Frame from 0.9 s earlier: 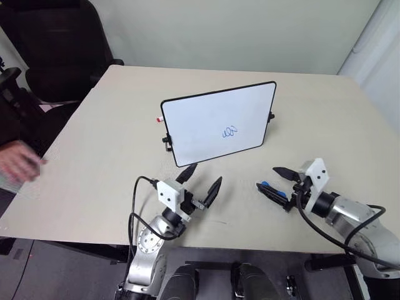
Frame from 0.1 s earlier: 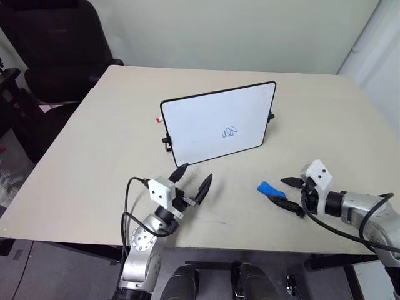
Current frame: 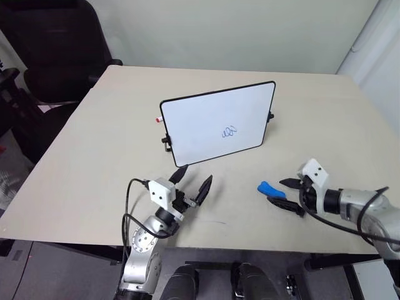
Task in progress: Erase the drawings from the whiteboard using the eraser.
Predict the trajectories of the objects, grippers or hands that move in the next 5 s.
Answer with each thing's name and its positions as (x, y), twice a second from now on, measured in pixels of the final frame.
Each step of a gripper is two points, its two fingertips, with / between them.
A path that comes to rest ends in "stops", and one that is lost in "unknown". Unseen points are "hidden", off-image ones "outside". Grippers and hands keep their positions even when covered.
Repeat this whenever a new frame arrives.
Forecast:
blue eraser: (272, 191) (272, 191) (271, 191) (269, 192) (238, 162) (224, 132) (231, 131) (216, 140) (222, 131) (218, 132) (209, 137)
left gripper: (188, 164)/(212, 175) (190, 167)/(214, 178) (192, 169)/(215, 180) stops
right gripper: (267, 197)/(279, 182) (263, 197)/(273, 182) (261, 199)/(270, 185) (261, 195)/(267, 187) (232, 163)/(238, 157) (219, 130)/(227, 127) (227, 129)/(235, 127) (212, 138)/(220, 136) (218, 130)/(226, 128) (214, 131)/(222, 129) (205, 136)/(214, 133)

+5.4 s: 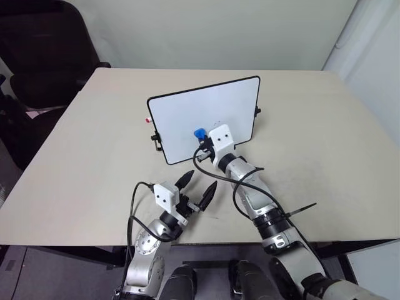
blue eraser: (202, 141) (207, 138) (205, 138) (207, 138) (217, 140) (219, 140) (219, 119) (216, 122) (219, 141) (232, 165) (271, 179)
left gripper: (194, 170)/(217, 181) (194, 170)/(217, 181) (194, 171)/(217, 181) (195, 170)/(217, 181) (195, 169)/(217, 180) (195, 168)/(217, 179) (194, 169)/(217, 180) (194, 169)/(217, 180) (195, 170)/(217, 181) (198, 169)/(220, 180) (202, 171)/(224, 182)
right gripper: (199, 140)/(207, 137) (203, 138)/(211, 134) (201, 138)/(209, 135) (203, 139)/(212, 136) (213, 139)/(221, 136) (214, 139)/(223, 136) (215, 119)/(223, 116) (211, 122)/(219, 120) (214, 140)/(222, 137) (226, 165)/(234, 161) (265, 178)/(273, 173)

